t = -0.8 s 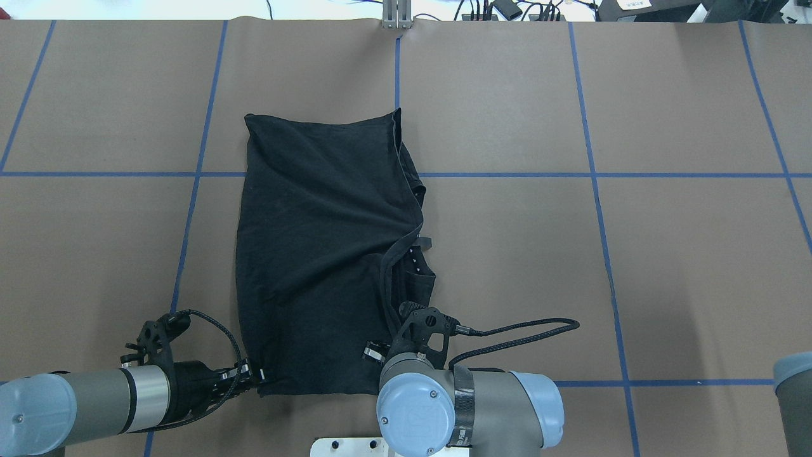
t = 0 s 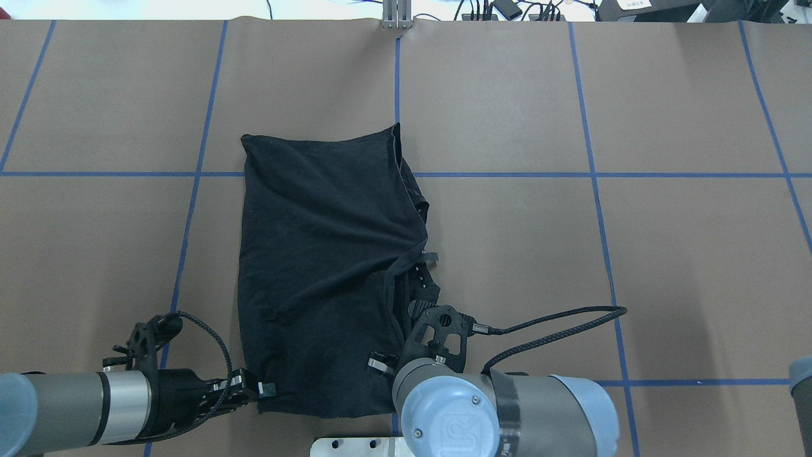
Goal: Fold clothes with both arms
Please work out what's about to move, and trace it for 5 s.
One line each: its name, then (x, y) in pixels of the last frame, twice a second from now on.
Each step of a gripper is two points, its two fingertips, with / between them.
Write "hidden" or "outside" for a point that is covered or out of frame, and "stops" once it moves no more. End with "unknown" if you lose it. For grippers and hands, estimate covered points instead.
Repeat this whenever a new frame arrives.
black t-shirt: (330, 274) (335, 296) (337, 258) (336, 245) (334, 233) (334, 223) (335, 215) stops
robot's left gripper: (274, 392)/(276, 391) (264, 408)/(266, 407) (291, 323)/(293, 322) (285, 254)/(287, 253) (282, 188)/(284, 187) (271, 157)/(273, 156) (244, 153)/(275, 146) (216, 154)/(256, 152) (127, 139)/(171, 156) (7, 146)/(50, 165) outside
robot's right gripper: (402, 364)/(405, 365) (419, 361)/(423, 362) (420, 289)/(424, 290) (408, 238)/(412, 239) (403, 196)/(406, 197) (400, 168)/(403, 169) (404, 140)/(432, 150) (420, 137)/(466, 150) (550, 174)/(600, 173) (722, 185)/(770, 172) outside

